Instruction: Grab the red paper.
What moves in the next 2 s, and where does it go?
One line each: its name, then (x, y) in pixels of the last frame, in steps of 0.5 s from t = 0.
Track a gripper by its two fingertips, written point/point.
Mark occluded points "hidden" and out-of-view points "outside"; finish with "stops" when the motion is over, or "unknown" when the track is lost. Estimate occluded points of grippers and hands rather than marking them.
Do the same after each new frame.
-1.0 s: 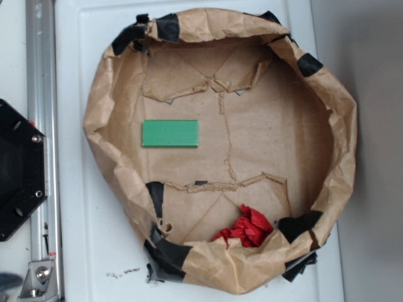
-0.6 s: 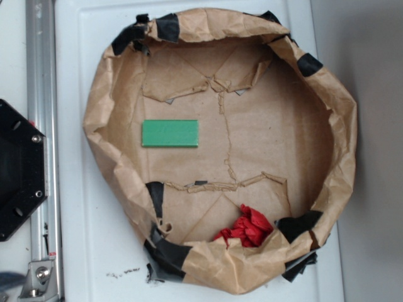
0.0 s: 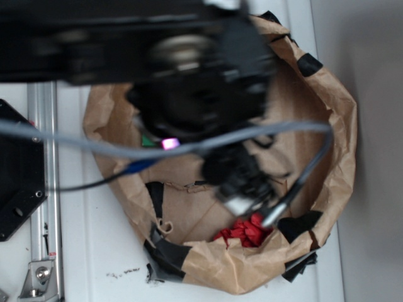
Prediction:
crumpled red paper: (246, 230) (246, 230) (243, 216) (238, 182) (233, 148)
black robot gripper: (171, 148)/(223, 198) (218, 182)/(268, 195) (224, 210)/(271, 219) (222, 171)/(265, 184) (221, 133)/(260, 150)

